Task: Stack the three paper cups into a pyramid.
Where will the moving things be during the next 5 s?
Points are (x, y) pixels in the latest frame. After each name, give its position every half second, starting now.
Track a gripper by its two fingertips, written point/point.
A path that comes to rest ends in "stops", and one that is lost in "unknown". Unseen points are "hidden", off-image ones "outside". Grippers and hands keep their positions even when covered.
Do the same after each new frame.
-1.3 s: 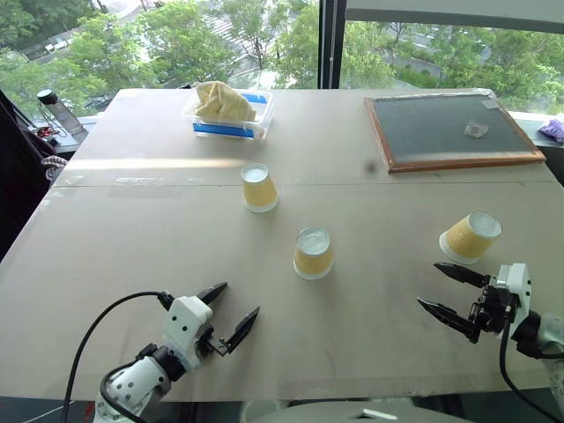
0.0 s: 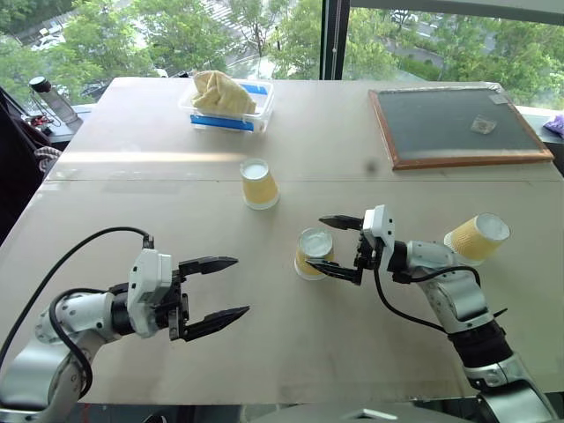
yellow paper cup: (314, 254) (312, 249) (314, 219) (316, 202) stops
yellow paper cup: (472, 237) (472, 237) (472, 237) (472, 237) (472, 237) (472, 237) (472, 237) (417, 213) (364, 200) (353, 203) (353, 203)
left gripper: (238, 260)/(249, 307) (233, 251)/(244, 295) (234, 224)/(253, 260) (257, 200)/(278, 237) (299, 192)/(312, 235) (332, 189)/(338, 234) (331, 182)/(338, 227) (293, 191)/(310, 230) (255, 205)/(279, 238) (232, 194)/(262, 220) (223, 175)/(256, 191)
right gripper: (318, 219)/(305, 260) (304, 218)/(293, 251) (307, 195)/(295, 215) (348, 187)/(329, 211) (436, 198)/(400, 224) (509, 207)/(460, 218) (501, 215)/(461, 219) (434, 190)/(405, 199) (374, 176)/(350, 190) (369, 178)/(343, 197) (386, 174)/(356, 203)

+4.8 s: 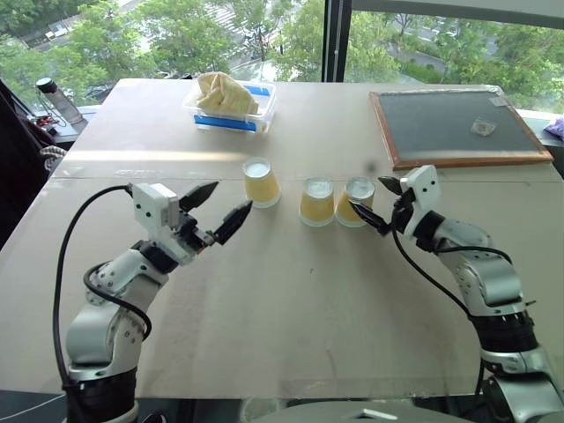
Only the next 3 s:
yellow paper cup: (258, 185) (258, 185) (260, 180) (281, 159) (329, 150) (341, 164) (345, 165)
left gripper: (219, 182)/(253, 200) (232, 167)/(265, 180) (250, 158)/(284, 167) (270, 136)/(303, 146) (336, 120)/(357, 142) (349, 136)/(369, 159) (359, 136)/(375, 168)
right gripper: (377, 178)/(348, 200) (392, 172)/(364, 209) (389, 181)/(361, 221) (407, 182)/(376, 220) (432, 200)/(398, 232) (437, 202)/(398, 233) (439, 203)/(399, 234)

